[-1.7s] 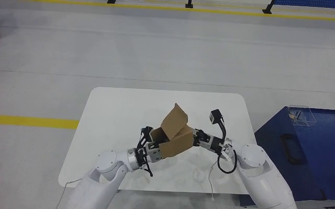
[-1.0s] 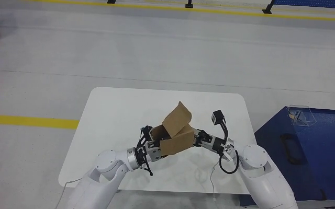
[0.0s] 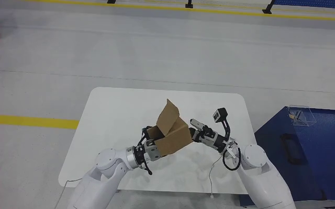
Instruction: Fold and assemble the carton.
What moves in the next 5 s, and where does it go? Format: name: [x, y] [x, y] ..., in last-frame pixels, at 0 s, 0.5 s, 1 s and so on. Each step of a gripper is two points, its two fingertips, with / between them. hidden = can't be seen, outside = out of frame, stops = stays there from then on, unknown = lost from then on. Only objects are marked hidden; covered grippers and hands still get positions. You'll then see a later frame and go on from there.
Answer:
brown cardboard carton: [170, 132] [170, 131] [169, 129] [168, 129] [161, 133] [159, 154] [164, 159] stops
robot's left gripper: [180, 139]/[180, 139] [181, 139]/[181, 138] [180, 136]/[180, 135] [182, 136]/[182, 136] [172, 141]/[171, 141] [169, 162]/[169, 162] [185, 165]/[162, 148] [174, 149]/[159, 119] [168, 146]/[153, 120] [152, 148]/[152, 124] [134, 170]/[159, 156]
robot's right gripper: [192, 120]/[185, 134] [184, 128]/[182, 141] [195, 119]/[185, 135] [204, 114]/[193, 130] [209, 116]/[193, 131] [202, 120]/[188, 136] [201, 118]/[188, 135] [201, 116]/[189, 132] [199, 115]/[188, 132] [194, 119]/[195, 128] [178, 146]/[198, 145]

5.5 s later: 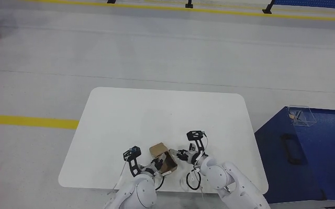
brown cardboard carton: [163, 159] [164, 159] [164, 160] [164, 160] [164, 157] [163, 153] stops
robot's left gripper: [142, 168]/[166, 153] [135, 172]/[160, 158] [132, 165]/[155, 148] [128, 172]/[152, 156] [132, 173]/[156, 157] [136, 175]/[160, 159] [134, 176]/[159, 158] [142, 165]/[156, 143] [165, 170]/[165, 147] [162, 163]/[156, 140] [152, 158]/[144, 141]
robot's right gripper: [169, 151]/[190, 148] [166, 156]/[188, 151] [168, 149]/[189, 145] [180, 173]/[200, 162] [177, 164]/[199, 157] [180, 148]/[202, 145] [184, 139]/[205, 141] [183, 138]/[203, 141] [184, 135]/[203, 141] stops

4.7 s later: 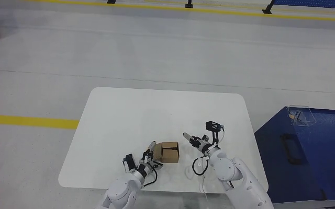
brown cardboard carton: [163, 153] [162, 151] [163, 147] [168, 150] [172, 153] stops
robot's left gripper: [159, 162]/[153, 141] [150, 153]/[140, 139] [152, 145]/[139, 138] [158, 143]/[147, 138] [168, 145]/[162, 138] [157, 148]/[153, 138] [153, 152]/[169, 144] [150, 160]/[171, 150] [155, 159]/[177, 148] [160, 158]/[179, 146] [162, 154]/[174, 144]
robot's right gripper: [183, 134]/[202, 139] [182, 133]/[201, 138] [181, 133]/[201, 138] [182, 133]/[202, 139] [186, 132]/[205, 138] [189, 130]/[206, 139] [190, 131]/[208, 137] [189, 133]/[207, 139] [186, 138]/[206, 141] [180, 143]/[201, 144] [184, 137]/[205, 141]

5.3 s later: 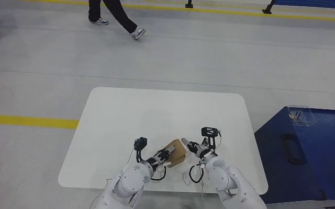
robot's left gripper: [163, 155]/[174, 145] [164, 156]/[175, 147] [164, 157]/[176, 148] [165, 157]/[177, 147] [165, 157]/[177, 149] [165, 158]/[177, 149] [154, 150]/[170, 139] [153, 142]/[175, 143] [165, 143]/[186, 170] [165, 144]/[182, 170] [170, 147]/[179, 161]
robot's right gripper: [181, 139]/[204, 142] [179, 143]/[203, 144] [179, 143]/[203, 144] [179, 143]/[202, 144] [179, 144]/[202, 145] [181, 142]/[203, 143] [178, 145]/[202, 145] [181, 142]/[204, 143] [191, 134]/[212, 142] stops

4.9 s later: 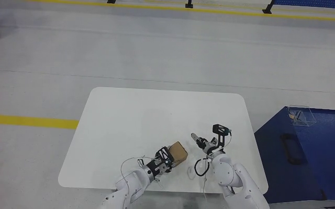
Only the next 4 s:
brown cardboard carton: [176, 154] [176, 152] [169, 152] [165, 154] [165, 154] stops
robot's left gripper: [170, 147]/[179, 162] [165, 141]/[176, 146] [149, 149]/[165, 143] [151, 135]/[172, 145] [169, 147]/[169, 147] [169, 149]/[169, 149] [168, 145]/[168, 145] [148, 136]/[168, 143] [142, 137]/[172, 147]
robot's right gripper: [191, 134]/[212, 141] [200, 129]/[218, 140] stops

